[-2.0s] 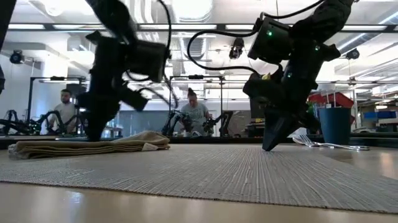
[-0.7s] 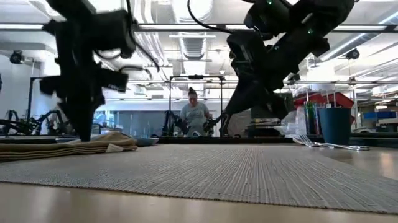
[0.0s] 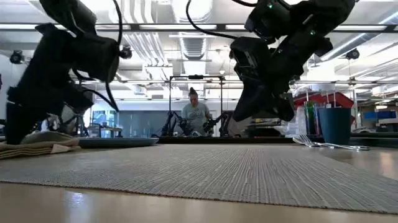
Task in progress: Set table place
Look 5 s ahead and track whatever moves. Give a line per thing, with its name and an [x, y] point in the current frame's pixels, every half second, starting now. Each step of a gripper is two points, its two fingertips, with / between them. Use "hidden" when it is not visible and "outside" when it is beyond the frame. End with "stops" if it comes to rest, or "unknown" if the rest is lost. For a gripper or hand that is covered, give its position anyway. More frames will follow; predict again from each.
left gripper: [11, 144]/[16, 144] [0, 141]/[5, 139] [20, 145]/[27, 144] [29, 137]/[34, 136] [109, 96]/[113, 95] [143, 56]/[146, 56] [125, 55]/[128, 54] [131, 59]/[134, 58] [157, 79]/[160, 78] [151, 109]/[154, 107] [157, 107]/[160, 104]
right gripper: [233, 120]/[237, 121] [236, 122]/[239, 124] [236, 122]/[240, 124] [237, 115]/[241, 117] [245, 76]/[248, 78] [270, 21]/[274, 23] [288, 35]/[291, 36] [282, 53]/[286, 54] [271, 76]/[275, 76] [319, 125]/[324, 125] [314, 136]/[324, 138]

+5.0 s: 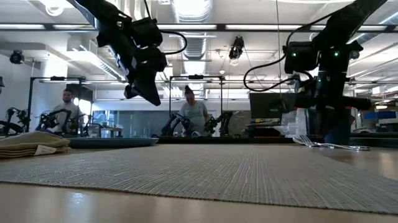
silver fork: [330, 144] [330, 144] [328, 144] [322, 144] [321, 144] [320, 144] [317, 144] [316, 144] [316, 144] [316, 144] [312, 144]
right gripper: [314, 136]/[324, 138] [314, 142]/[329, 144] [322, 146]/[330, 146] [318, 142]/[326, 144] [312, 143]/[323, 144] [308, 146]/[320, 144] [306, 140]/[313, 140] [306, 138]/[312, 138] [305, 145]/[316, 143] [309, 147]/[316, 146] [301, 130]/[306, 131]

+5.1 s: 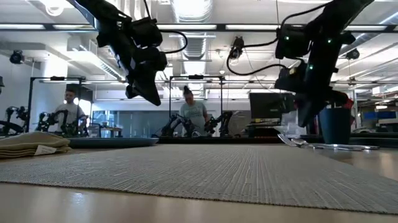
silver fork: [311, 144] [311, 144] [310, 144] [305, 140] [296, 129] [278, 141] [274, 143] [273, 143] [272, 143] [270, 142] [264, 125]
silver spoon: [323, 145] [323, 145] [323, 145] [320, 145] [307, 144] stops
left gripper: [157, 107]/[160, 104] [156, 107]/[160, 104] [156, 107]/[160, 104] [155, 107]/[159, 104] [158, 101]/[162, 99] [174, 74]/[177, 71] [174, 72]/[178, 69] [172, 76]/[176, 73] [169, 80]/[173, 77] stops
right gripper: [299, 126]/[303, 127] [303, 140]/[309, 139] [304, 148]/[308, 147] [300, 143]/[305, 143] [287, 125]/[291, 125] [268, 127]/[275, 127] [260, 129]/[269, 129] [254, 133]/[265, 132] [249, 136]/[262, 135] [252, 143]/[260, 143] [247, 127]/[251, 127]

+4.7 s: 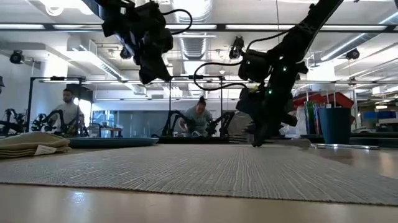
silver fork: [269, 142] [261, 115] [234, 103] [162, 77] [146, 74] [162, 65] [171, 62] [164, 73] [126, 70] [104, 72] [103, 79]
left gripper: [168, 82]/[172, 79] [170, 79]/[173, 76] [188, 15]/[192, 12] outside outside outside outside outside outside outside outside
right gripper: [254, 146]/[259, 146] [242, 115]/[246, 115] [211, 102]/[218, 106] [141, 72]/[145, 76] [130, 73]/[134, 77] [146, 64]/[150, 69] [155, 60]/[159, 65] [147, 71]/[151, 75] [108, 67]/[111, 73] [82, 70]/[87, 76] [82, 78]/[87, 85]

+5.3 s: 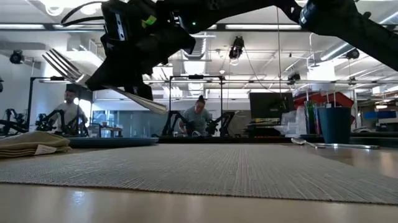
silver fork: [104, 84] [110, 106] [127, 108] [44, 153] [39, 157] stops
left gripper: outside outside outside outside outside outside [155, 9]/[159, 7] [150, 79]/[154, 77] [128, 114]/[132, 112] [78, 127]/[84, 125] [46, 140]/[59, 136]
right gripper: [85, 83]/[91, 90] [90, 107]/[97, 113] [106, 108]/[113, 112] [68, 64]/[77, 87] [70, 64]/[80, 90] [192, 136]/[197, 135] [211, 99]/[214, 100] [219, 105]/[223, 108] [219, 125]/[223, 127] [217, 121]/[221, 123] [241, 134]/[247, 135]

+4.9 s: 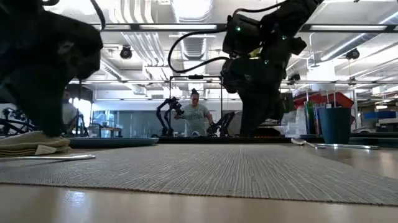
silver fork: [39, 157] [39, 157] [40, 158] [44, 158] [44, 154] [46, 168] [47, 173] [47, 173] [47, 161] [47, 128] [47, 108]
left gripper: [50, 137]/[62, 133] [33, 152]/[48, 148] [29, 159]/[45, 154] [28, 163]/[36, 161] [20, 147]/[28, 146] [23, 118]/[30, 116] [8, 127]/[18, 122] [0, 159]/[6, 149] [0, 163]/[2, 154] [1, 126]/[9, 121] [2, 105]/[12, 102]
right gripper: [241, 134]/[246, 136] [242, 132]/[248, 135] [243, 132]/[250, 136] [244, 134]/[251, 136] [245, 131]/[251, 133] [250, 121]/[255, 123] [254, 122]/[259, 123] [258, 127]/[263, 129] stops

